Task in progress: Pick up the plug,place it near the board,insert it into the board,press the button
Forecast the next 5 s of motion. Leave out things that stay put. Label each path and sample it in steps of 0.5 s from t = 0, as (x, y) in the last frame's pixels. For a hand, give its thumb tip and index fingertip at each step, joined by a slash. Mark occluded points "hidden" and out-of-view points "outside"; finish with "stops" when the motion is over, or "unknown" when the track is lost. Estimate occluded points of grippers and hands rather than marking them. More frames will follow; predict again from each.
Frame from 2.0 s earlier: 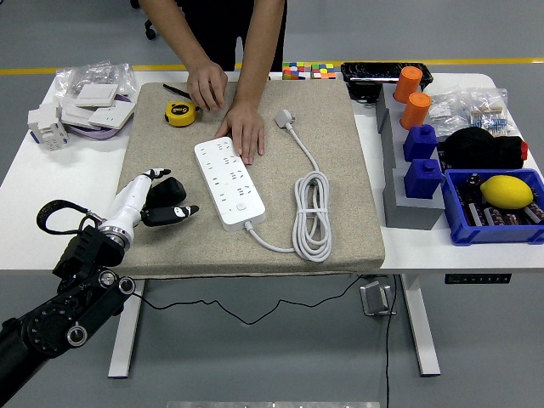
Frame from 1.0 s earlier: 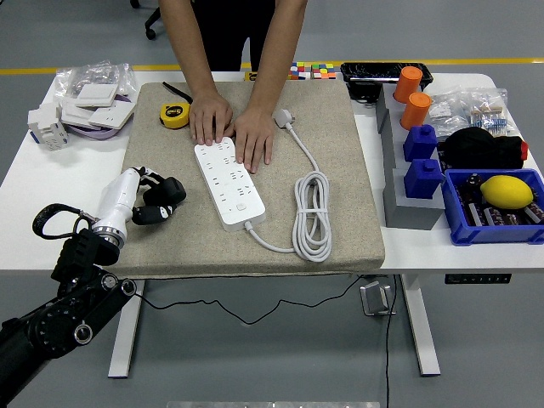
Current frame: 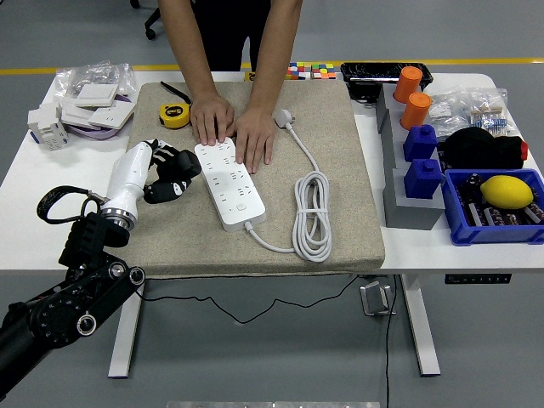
black power adapter plug: (179, 167) (205, 172) (204, 178) (205, 181) (204, 184) (207, 186) (210, 187) stops
white power strip: (230, 184) (231, 184) (234, 186) (235, 187) (235, 187) (237, 188) (241, 189) stops
white and black robot hand: (188, 183)/(178, 154) (211, 188)/(203, 159) (208, 194)/(202, 164) (210, 197)/(203, 167) (210, 201)/(202, 171) (212, 202)/(204, 172) (223, 201)/(210, 166) (234, 180)/(208, 144) (227, 158)/(196, 134) (214, 177)/(189, 160) (219, 186)/(195, 169)
human hand on the left: (231, 132)/(222, 142) (231, 132)/(223, 143) (233, 133)/(227, 143) (234, 133)/(228, 143) stops
human hand on the right: (226, 134)/(240, 162) (227, 134)/(240, 163) (231, 134)/(244, 162) (232, 134)/(245, 161) (232, 134)/(245, 162) (233, 136)/(248, 163) (236, 136)/(251, 161) (237, 137)/(253, 160) (238, 137)/(254, 160) stops

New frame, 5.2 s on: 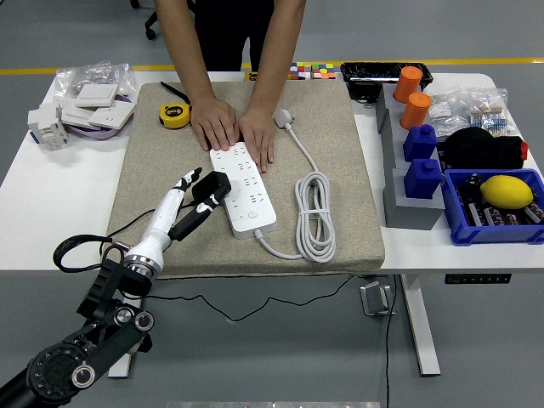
white and black robot hand: (226, 188)/(201, 169) (240, 196)/(212, 172) (250, 197)/(222, 171) (261, 200)/(234, 171) (265, 199)/(235, 164) (258, 195)/(224, 156) (253, 206)/(217, 170) (258, 212)/(223, 175) (265, 211)/(232, 173) (279, 212)/(250, 174) (280, 227)/(263, 185)

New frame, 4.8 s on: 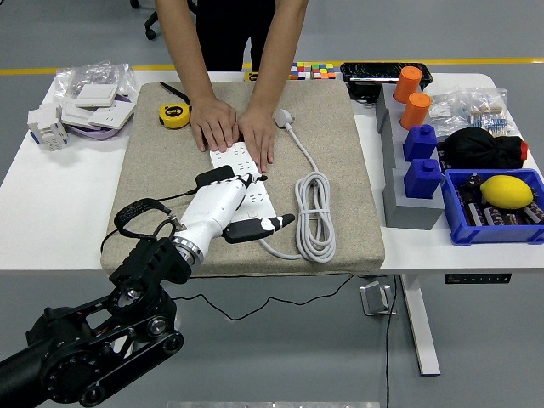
white and black robot hand: (294, 217)/(267, 178) (262, 238)/(259, 196) (249, 242)/(253, 210) (250, 239)/(253, 212) (248, 238)/(253, 215) (249, 237)/(254, 215) (248, 235)/(253, 214) (258, 203)/(263, 177) (265, 198)/(261, 157) (282, 211)/(259, 139) (283, 229)/(271, 165)

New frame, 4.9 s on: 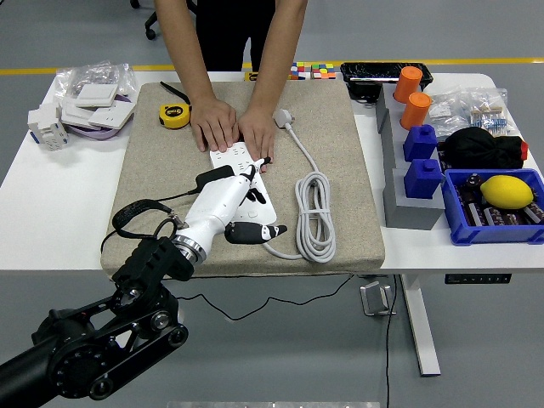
white and black robot hand: (286, 228)/(270, 159) (272, 232)/(273, 184) (264, 235)/(269, 196) (255, 238)/(262, 204) (252, 237)/(259, 207) (249, 241)/(257, 213) (248, 242)/(256, 213) (249, 244)/(256, 214) (253, 230)/(260, 199) (274, 195)/(275, 161) (278, 179)/(257, 138)

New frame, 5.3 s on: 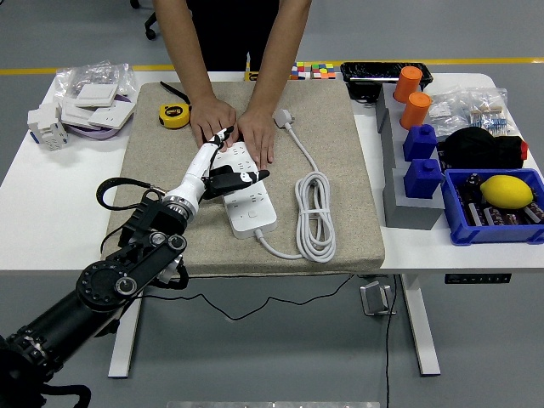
white and black robot hand: (269, 173)/(233, 127) (252, 191)/(230, 144) (238, 190)/(223, 164) (238, 180)/(220, 166) (238, 176)/(222, 166) (241, 170)/(231, 160) (245, 159)/(242, 153) (259, 175)/(234, 134) (239, 198)/(224, 149) (230, 200)/(222, 151) (228, 198)/(220, 158)

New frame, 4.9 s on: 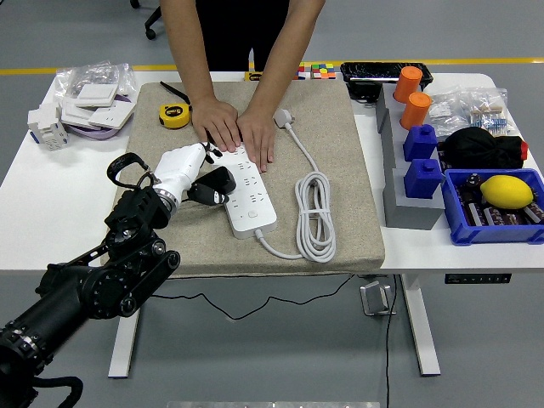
black power adapter plug: (215, 184) (215, 184) (215, 183) (214, 183) (213, 183) (209, 178) (188, 148) (150, 116) (133, 139) (144, 181) (154, 198)
white and black robot hand: (228, 199)/(221, 156) (227, 196)/(216, 167) (227, 196)/(215, 167) (226, 196)/(214, 167) (225, 197)/(212, 168) (220, 192)/(208, 163) (200, 164)/(189, 132) (163, 134)/(150, 99) (148, 153)/(128, 123) (161, 189)/(141, 164) (178, 188)/(160, 168)
human hand on the right: (236, 136)/(253, 161) (236, 136)/(253, 161) (236, 136)/(253, 161) (236, 136)/(252, 161) (236, 136)/(252, 161) (236, 136)/(252, 161) (236, 136)/(252, 161) (249, 132)/(264, 150) (278, 128)/(291, 132) (289, 128)/(299, 130) (257, 113)/(269, 124)

